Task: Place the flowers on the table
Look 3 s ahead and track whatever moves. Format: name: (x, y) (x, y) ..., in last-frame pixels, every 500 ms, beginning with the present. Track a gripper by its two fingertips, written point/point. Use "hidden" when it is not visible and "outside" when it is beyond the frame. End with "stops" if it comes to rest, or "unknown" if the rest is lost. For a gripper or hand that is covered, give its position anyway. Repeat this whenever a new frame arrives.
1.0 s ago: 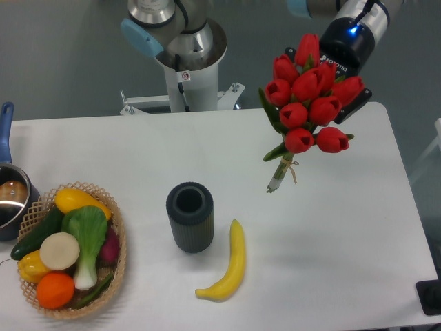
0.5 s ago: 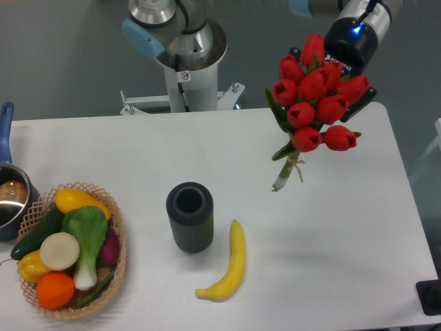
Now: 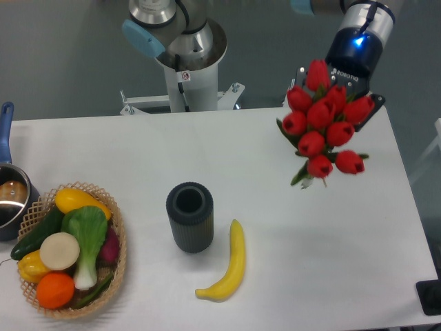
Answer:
red tulip bouquet: (324, 126) (321, 164) (310, 174) (298, 184) (291, 192) (285, 199) (281, 203)
gripper: (330, 148)/(300, 136) (341, 167)/(312, 161) (330, 169)/(306, 163) (319, 174)/(298, 167) (311, 183)/(287, 174) (324, 187)/(287, 173) (361, 190)/(315, 180)

